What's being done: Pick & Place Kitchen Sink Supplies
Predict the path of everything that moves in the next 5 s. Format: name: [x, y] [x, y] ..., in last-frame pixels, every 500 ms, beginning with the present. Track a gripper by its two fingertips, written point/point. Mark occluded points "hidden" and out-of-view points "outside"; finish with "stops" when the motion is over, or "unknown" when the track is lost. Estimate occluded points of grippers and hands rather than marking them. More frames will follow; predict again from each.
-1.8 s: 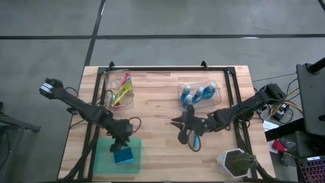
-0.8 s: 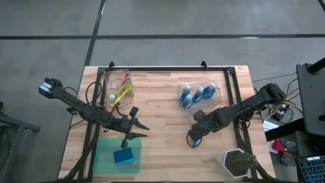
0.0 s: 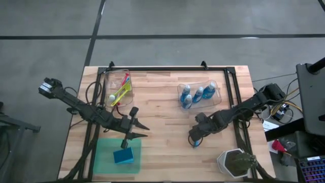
blue sponge: [196, 140] [197, 141] [196, 139] [184, 133] [171, 127] [163, 124] [162, 124] [161, 124] [159, 124] [155, 126] [133, 145]
robot's left gripper: [149, 129]/[148, 135] [150, 130]/[149, 135] [150, 130]/[149, 136] [150, 130]/[149, 136] [150, 130]/[149, 135] [151, 126]/[150, 131] [156, 124]/[156, 130] [158, 121]/[159, 126] [159, 122]/[159, 128] [157, 127]/[157, 127] [126, 148]/[126, 148]
robot's right gripper: [197, 134]/[202, 131] [196, 135]/[200, 133] [194, 132]/[195, 132] [179, 128]/[180, 127] [169, 123]/[169, 122] [165, 122]/[165, 121] [165, 124]/[165, 123] [164, 123]/[165, 122] [160, 123]/[160, 122] [161, 125]/[161, 123] [161, 129]/[162, 122]

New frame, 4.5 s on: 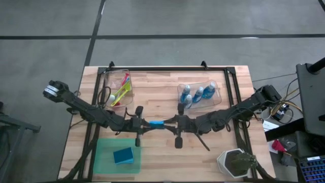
blue sponge: [156, 125] [134, 144] [121, 153] [120, 156] stops
robot's left gripper: [157, 127]/[157, 127] [129, 146]/[129, 147] [115, 153]/[115, 154] [115, 158]/[115, 159] [116, 159]/[116, 160] [118, 156]/[119, 159] [114, 159]/[114, 162] [109, 159]/[109, 161] [126, 143]/[125, 147] [137, 128]/[137, 131] [138, 130]/[138, 130]

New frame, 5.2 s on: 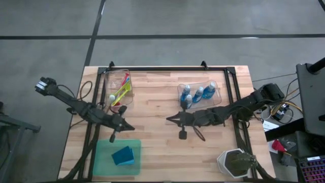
robot's left gripper: [134, 129]/[134, 129] [126, 126]/[126, 126] [119, 122]/[119, 122] [120, 122]/[120, 122] [120, 122]/[120, 122] stops
robot's right gripper: [166, 119]/[166, 119] [174, 115]/[174, 115] [185, 112]/[185, 112] [199, 109]/[199, 109] [204, 109]/[204, 109] stops

